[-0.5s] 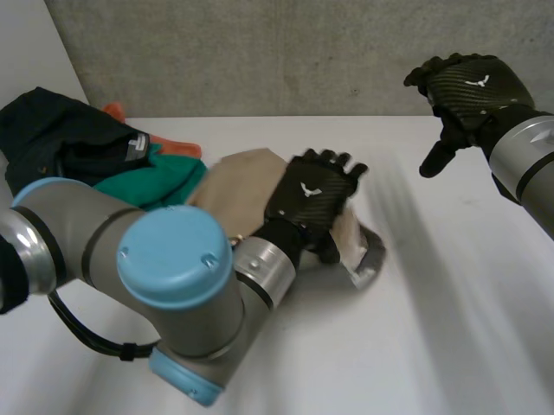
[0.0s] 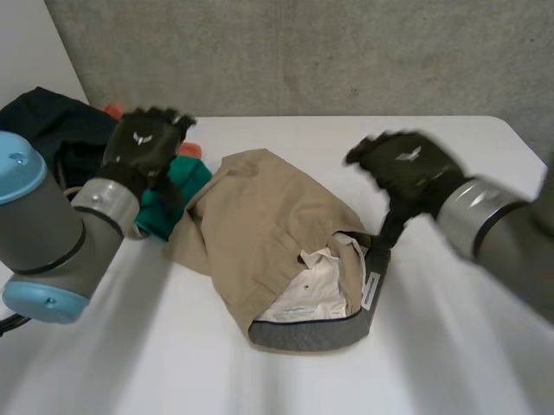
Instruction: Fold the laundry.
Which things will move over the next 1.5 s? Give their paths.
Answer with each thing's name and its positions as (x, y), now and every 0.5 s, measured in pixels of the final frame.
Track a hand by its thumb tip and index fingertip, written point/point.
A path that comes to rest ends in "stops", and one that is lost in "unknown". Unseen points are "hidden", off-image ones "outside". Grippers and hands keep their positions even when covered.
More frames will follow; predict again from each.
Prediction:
khaki shorts: (280, 250) (280, 250) (272, 241) (274, 235)
left robot hand: (177, 206)/(192, 120) (177, 241)/(192, 212) (173, 206)/(186, 182) (194, 131)/(202, 106)
right robot hand: (382, 246)/(348, 161) (268, 343)/(245, 278) (264, 285)/(251, 256) (363, 215)/(347, 150)

